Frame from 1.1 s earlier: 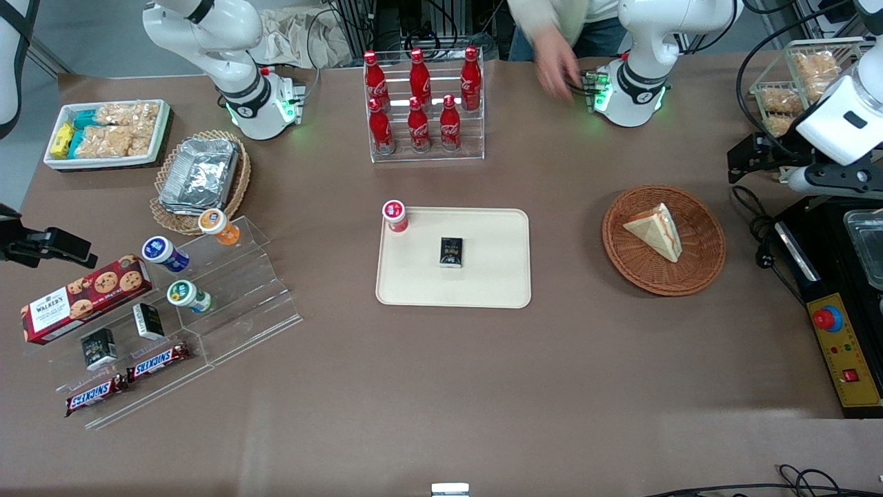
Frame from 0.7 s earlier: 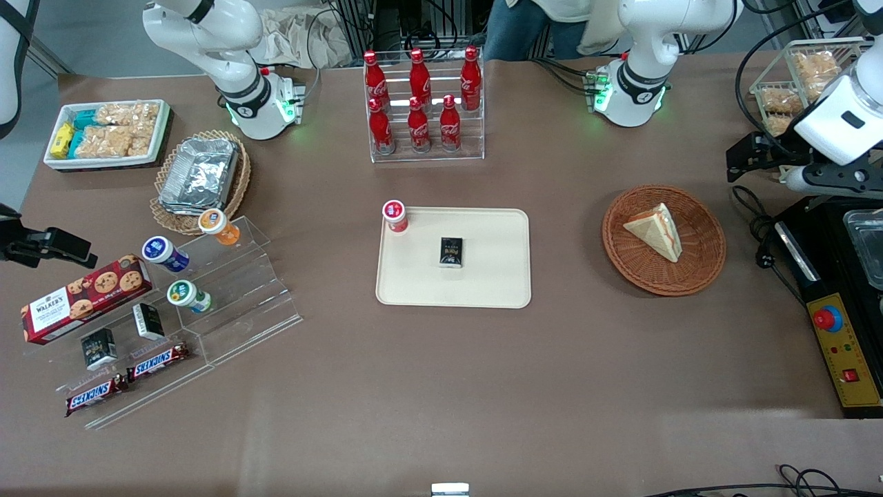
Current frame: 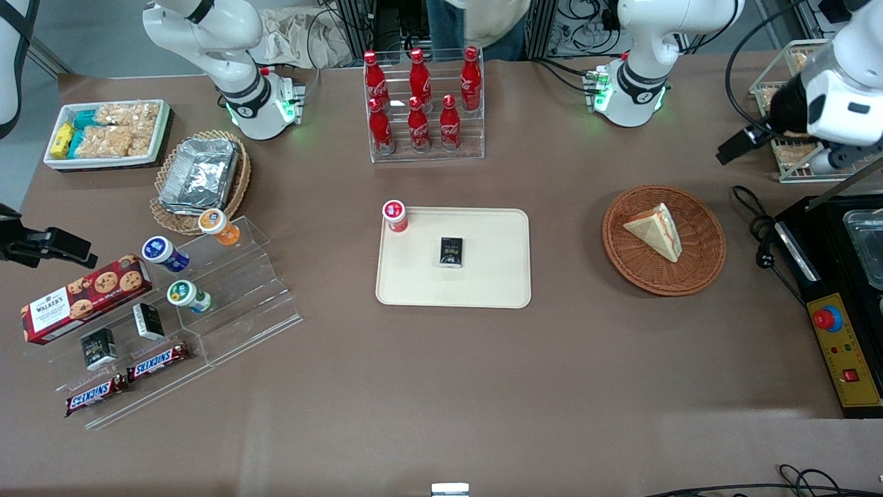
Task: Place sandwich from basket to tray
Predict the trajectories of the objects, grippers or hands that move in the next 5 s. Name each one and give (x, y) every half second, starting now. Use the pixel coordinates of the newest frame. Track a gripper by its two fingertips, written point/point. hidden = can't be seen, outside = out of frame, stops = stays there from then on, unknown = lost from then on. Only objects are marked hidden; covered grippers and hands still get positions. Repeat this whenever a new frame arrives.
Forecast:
wrapped triangular sandwich: (657, 231) (657, 231) (657, 231) (657, 231) (657, 231) (657, 231) (659, 233) (626, 216) (594, 200) (542, 214) (522, 239)
gripper: (723, 160)/(766, 136) (712, 135)/(746, 108) (685, 179)/(713, 151) (659, 215)/(684, 189) (647, 221)/(671, 197) (643, 229)/(665, 206) (652, 225)/(661, 216) (666, 203)/(674, 199) (606, 177)/(614, 176) (533, 189)/(542, 188) (519, 223)/(527, 222)

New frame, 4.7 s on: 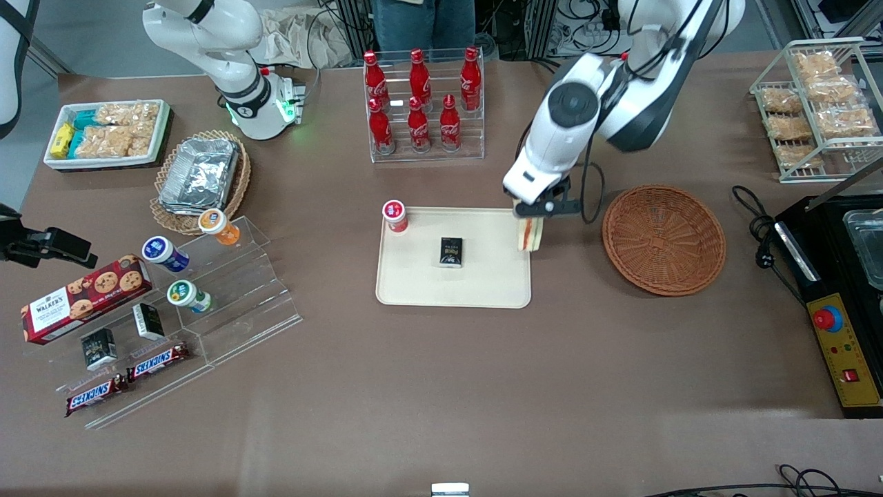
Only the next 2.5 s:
wrapped triangular sandwich: (530, 226) (518, 245) stops
gripper: (525, 201)/(533, 200) (516, 227)/(524, 227) (511, 232)/(519, 232) (503, 236)/(533, 234) (550, 224)/(594, 215) (676, 195)/(723, 183)

